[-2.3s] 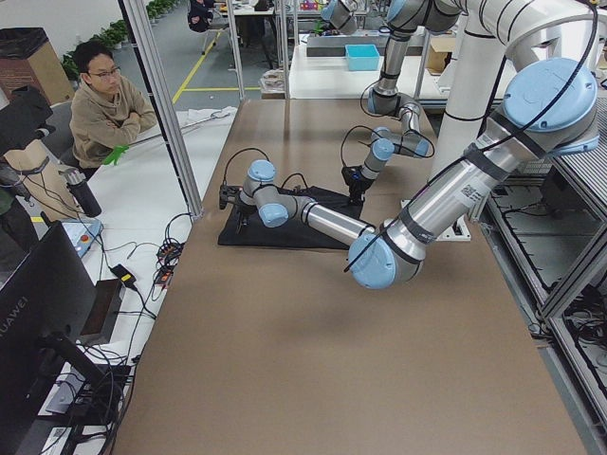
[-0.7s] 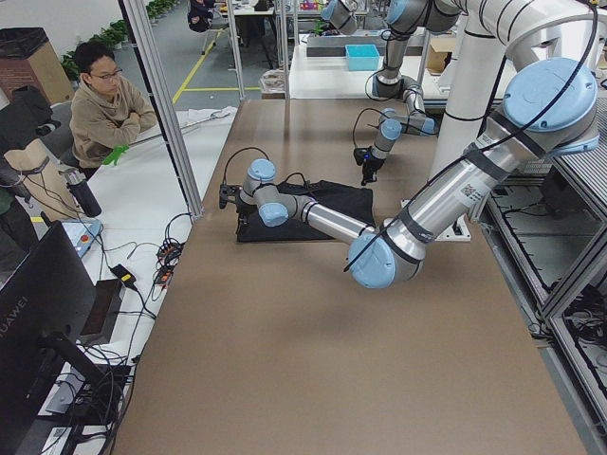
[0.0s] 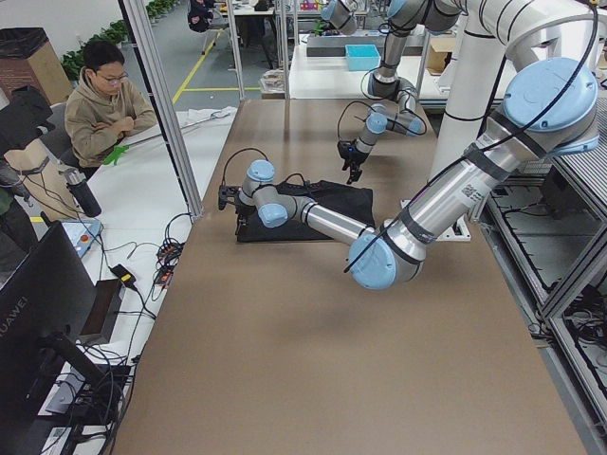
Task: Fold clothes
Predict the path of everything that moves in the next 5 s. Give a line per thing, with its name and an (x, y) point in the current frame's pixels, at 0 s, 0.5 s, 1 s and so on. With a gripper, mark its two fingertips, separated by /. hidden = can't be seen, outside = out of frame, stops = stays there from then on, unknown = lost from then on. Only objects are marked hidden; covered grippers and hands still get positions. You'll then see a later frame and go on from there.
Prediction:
right gripper: (348, 184)/(352, 182) (326, 187)/(330, 185) (305, 190)/(309, 189) (294, 189)/(299, 188) (284, 188)/(288, 188) (285, 183)/(288, 183) (306, 181)/(309, 180) (342, 182)/(346, 181) (349, 186)/(353, 185) (357, 190)/(360, 189) (360, 192)/(363, 191)

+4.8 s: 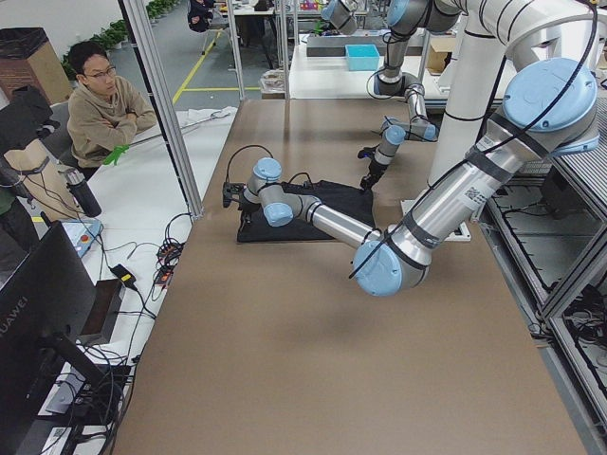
black garment: (305, 212) (305, 212) (305, 212) (306, 212) (309, 212) (312, 212) (316, 212) (317, 212) (318, 211) (320, 211) (312, 211)
left gripper: (241, 230)/(245, 227) (241, 230)/(245, 227) (241, 230)/(245, 227) (246, 231)/(250, 228) (289, 235)/(293, 232) (333, 239)/(335, 236) (376, 243)/(378, 240) (379, 237)/(381, 235) (382, 232)/(384, 229) (386, 227)/(388, 224) (350, 222)/(352, 219)
right gripper: (361, 192)/(364, 191) (358, 192)/(361, 191) (355, 192)/(358, 191) (358, 191)/(361, 190) (360, 189)/(363, 188) (363, 186)/(366, 186) (365, 184)/(368, 184) (367, 182)/(370, 182) (368, 180)/(371, 180) (370, 178)/(373, 178) (345, 174)/(348, 174)

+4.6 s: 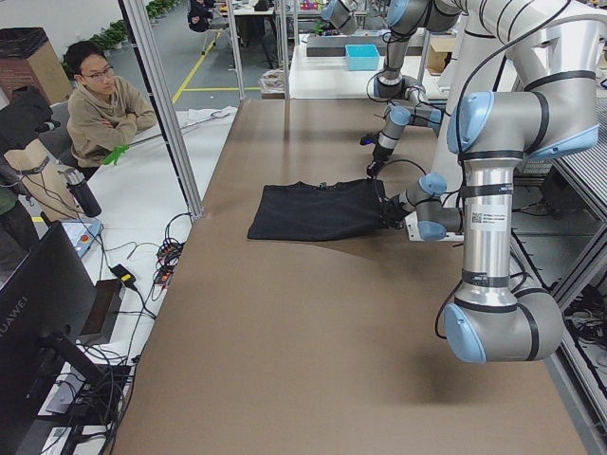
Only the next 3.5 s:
black garment: (320, 210) (311, 211) (302, 212) (294, 212) (292, 212) stops
left gripper: (386, 227)/(388, 224) (345, 221)/(348, 218) (305, 215)/(307, 213) (267, 213)/(270, 211) (246, 231)/(249, 229) (225, 249)/(229, 247) (192, 300)/(194, 295) (148, 382)/(145, 373)
right gripper: (370, 178)/(373, 178) (342, 173)/(344, 173) (313, 168)/(316, 168) (287, 164)/(290, 164) (277, 161)/(279, 161) (266, 159)/(269, 158) (264, 140)/(267, 140) (271, 107)/(275, 106)

